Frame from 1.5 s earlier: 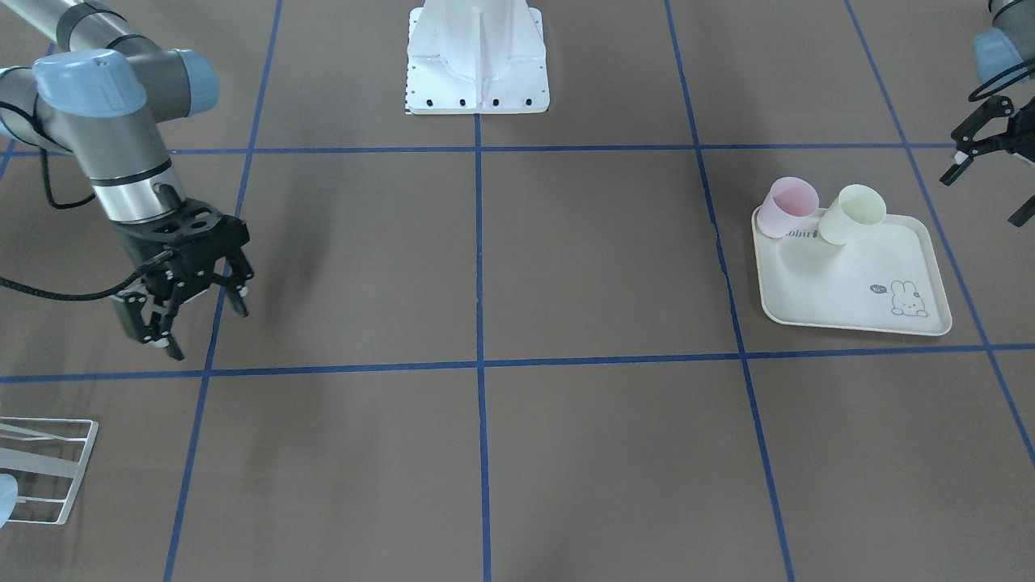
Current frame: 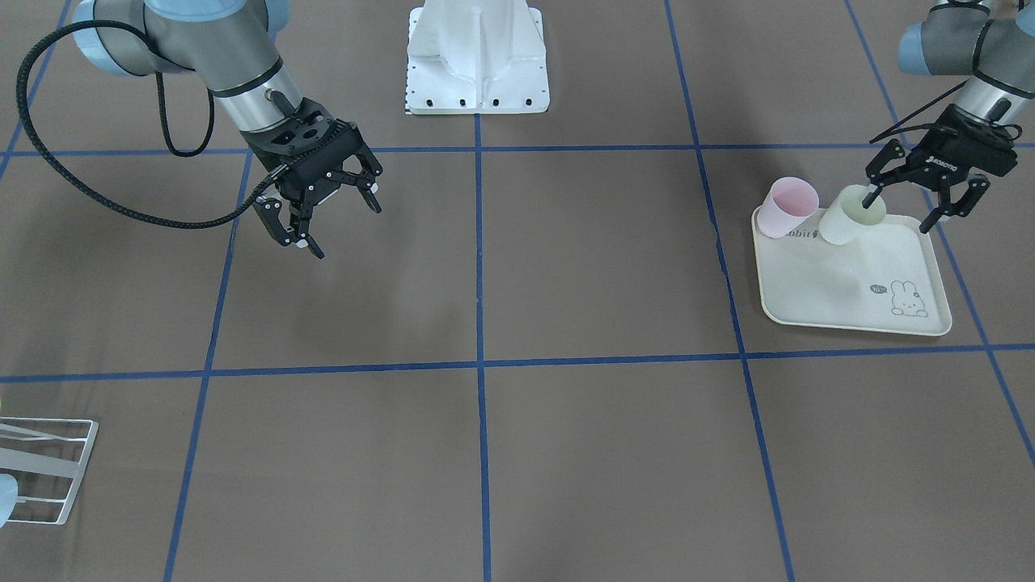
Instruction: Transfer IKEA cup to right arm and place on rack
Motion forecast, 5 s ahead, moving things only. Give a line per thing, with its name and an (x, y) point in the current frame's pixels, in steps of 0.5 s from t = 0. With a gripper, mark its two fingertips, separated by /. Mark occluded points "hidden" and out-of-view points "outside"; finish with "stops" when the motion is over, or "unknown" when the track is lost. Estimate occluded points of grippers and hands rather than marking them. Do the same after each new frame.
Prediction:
pale cream cup: (852, 213) (852, 213) (859, 212) (872, 208) (857, 198) (750, 167) (643, 136) (558, 118) (518, 128) (502, 143) (495, 152)
robot's left gripper: (920, 230)/(867, 207) (901, 230)/(861, 212) (877, 223)/(874, 221) (881, 218)/(880, 218) (922, 205)/(921, 205) (890, 165)/(888, 164) (731, 140)/(730, 139) (583, 135)/(582, 134) (552, 146)/(551, 145) (537, 156)/(536, 155) (531, 170)/(530, 169)
robot's right gripper: (373, 211)/(322, 253) (374, 213)/(323, 254) (375, 219)/(324, 259) (379, 218)/(328, 258) (390, 216)/(341, 254) (422, 206)/(377, 245) (470, 186)/(437, 232) (490, 156)/(463, 204) (496, 142)/(469, 192) stops

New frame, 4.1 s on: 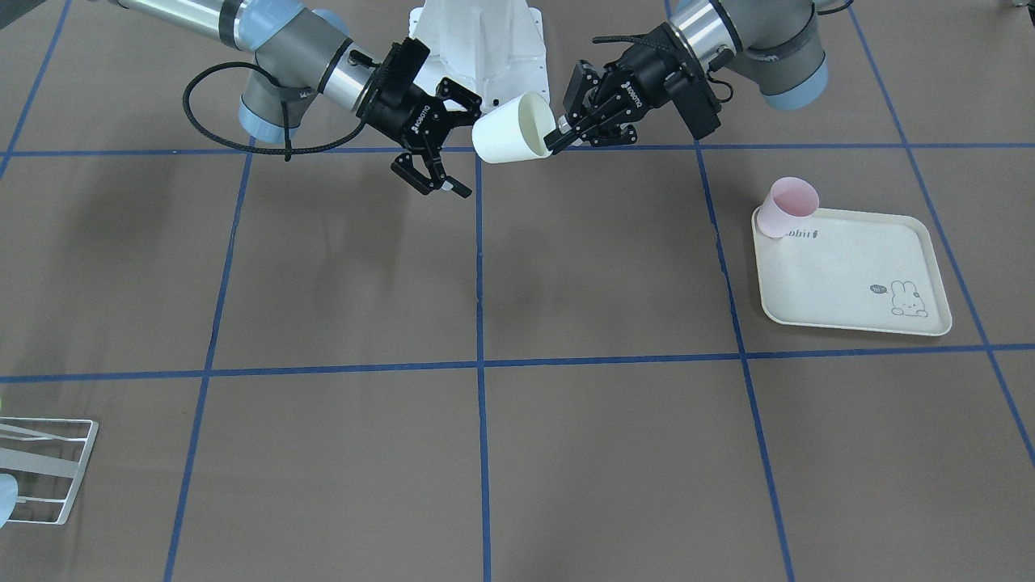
pale cream cup: (513, 129) (500, 145) (495, 153) (494, 154) (493, 155) (483, 162) (398, 199) (313, 236) (128, 264) (30, 295) (17, 329)
robot's left gripper: (550, 146)/(549, 145) (535, 159)/(534, 158) (531, 171)/(530, 170) (527, 168)/(527, 168) (530, 170)/(521, 162) (581, 195)/(542, 160) (716, 218)/(660, 190) (901, 221)/(830, 195) (1027, 217)/(946, 190) stops
robot's right gripper: (496, 141)/(470, 192) (498, 139)/(471, 190) (499, 138)/(473, 189) (499, 142)/(474, 190) (499, 149)/(479, 187) (494, 156)/(474, 193) (451, 207)/(425, 242) (344, 231)/(309, 261) (124, 247)/(79, 279) outside outside

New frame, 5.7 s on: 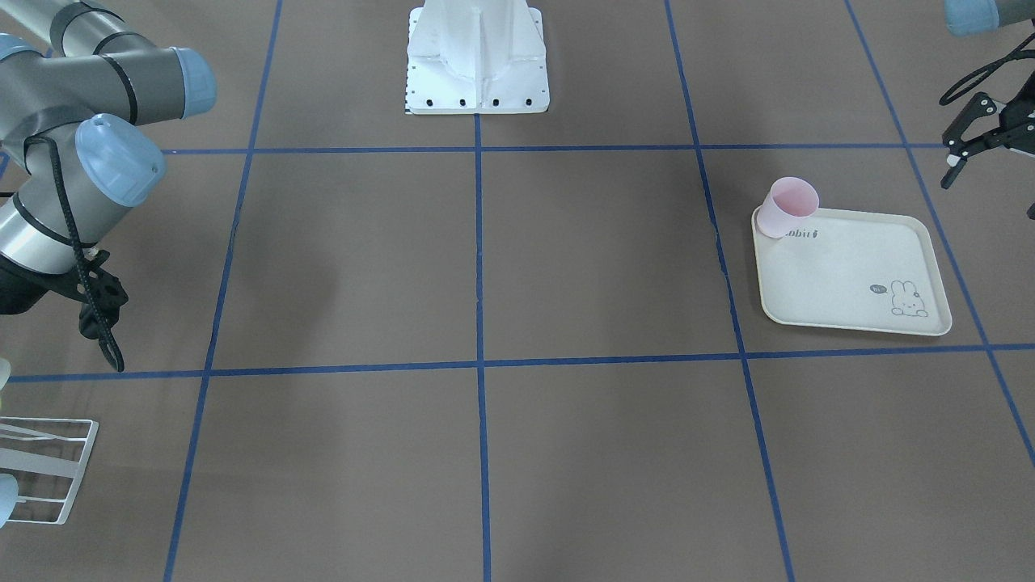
pale cream cup: (0, 375) (0, 395) (0, 397) (7, 405) (17, 415) stops
robot's left gripper: (1027, 216)/(948, 188) (1027, 216)/(947, 188) (1026, 216)/(947, 188) (1026, 217)/(947, 189) (1026, 217)/(947, 189) (1025, 217)/(946, 190) (1005, 219)/(931, 194) (922, 208)/(862, 186) (856, 210)/(804, 193) (854, 222)/(807, 206) (831, 221)/(804, 212)
robot's right gripper: outside outside outside outside outside outside (104, 356)/(65, 403) (228, 308)/(171, 351) (285, 262)/(228, 309) stops

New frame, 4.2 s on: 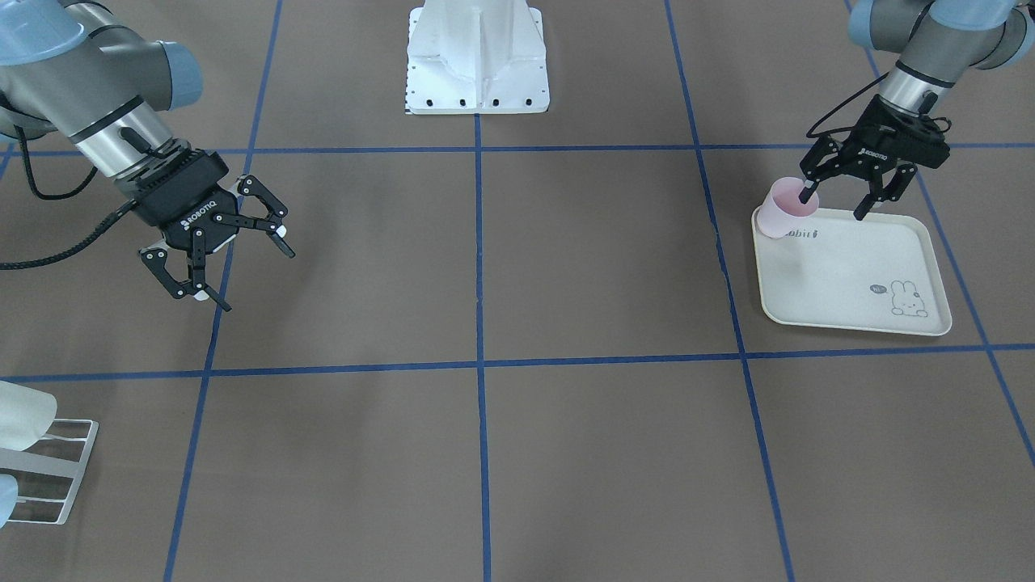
pink cup: (788, 207) (787, 207) (786, 207) (783, 202) (779, 194) (733, 163) (661, 140) (588, 139) (526, 139) (519, 150) (512, 160)
robot's left gripper: (854, 217)/(803, 201) (848, 223)/(805, 208) (824, 220)/(802, 212) (810, 214)/(806, 212) (808, 206)/(807, 206) (780, 180)/(779, 179) (680, 138)/(679, 137) (604, 148)/(603, 147) (557, 156)/(556, 155) (548, 167)/(547, 166) (544, 175)/(543, 174)
robot's right gripper: (289, 258)/(232, 306) (290, 258)/(233, 306) (291, 261)/(235, 308) (294, 262)/(238, 309) (300, 259)/(247, 306) (342, 241)/(297, 290) (379, 220)/(350, 271) (475, 169)/(452, 220) (500, 164)/(477, 214) (511, 159)/(488, 209) (511, 158)/(489, 207)

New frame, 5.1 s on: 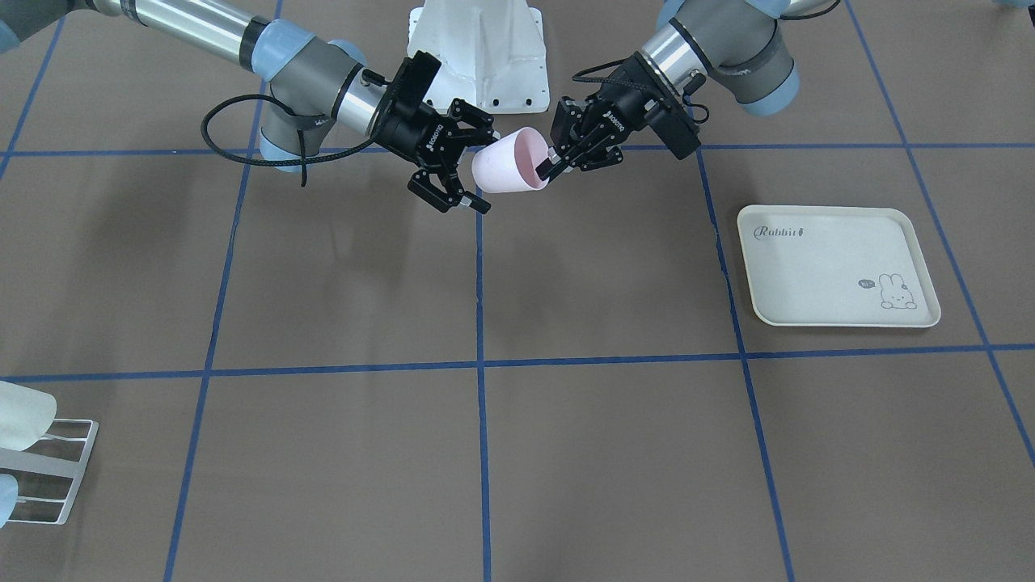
pink cup: (511, 162) (510, 167) (510, 171) (483, 187) (443, 207) (403, 227) hidden hidden hidden hidden hidden
robot's left gripper: (543, 176)/(543, 175) (544, 181)/(543, 181) (542, 182)/(541, 181) (549, 185)/(535, 174) (608, 209)/(563, 180) (739, 223)/(679, 202) (929, 243)/(851, 222) (982, 243)/(900, 219) stops
robot's right gripper: (511, 157)/(489, 207) (512, 156)/(490, 205) (511, 161)/(491, 205) (508, 170)/(491, 206) (497, 194)/(477, 229) (424, 213)/(396, 246) (221, 199)/(185, 232) outside outside outside outside

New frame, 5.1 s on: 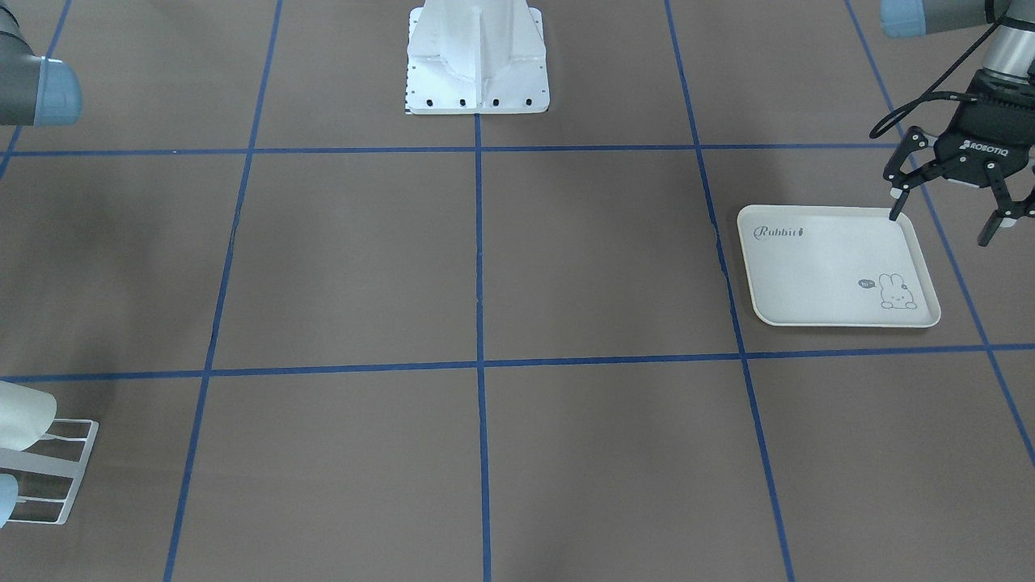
robot's left gripper: (978, 242)/(896, 219) (977, 242)/(896, 219) (977, 242)/(896, 219) (977, 242)/(895, 219) (977, 243)/(895, 219) (976, 242)/(894, 219) (974, 242)/(892, 219) (974, 241)/(892, 218) (956, 235)/(879, 209) (938, 229)/(866, 200) (955, 233)/(883, 207)

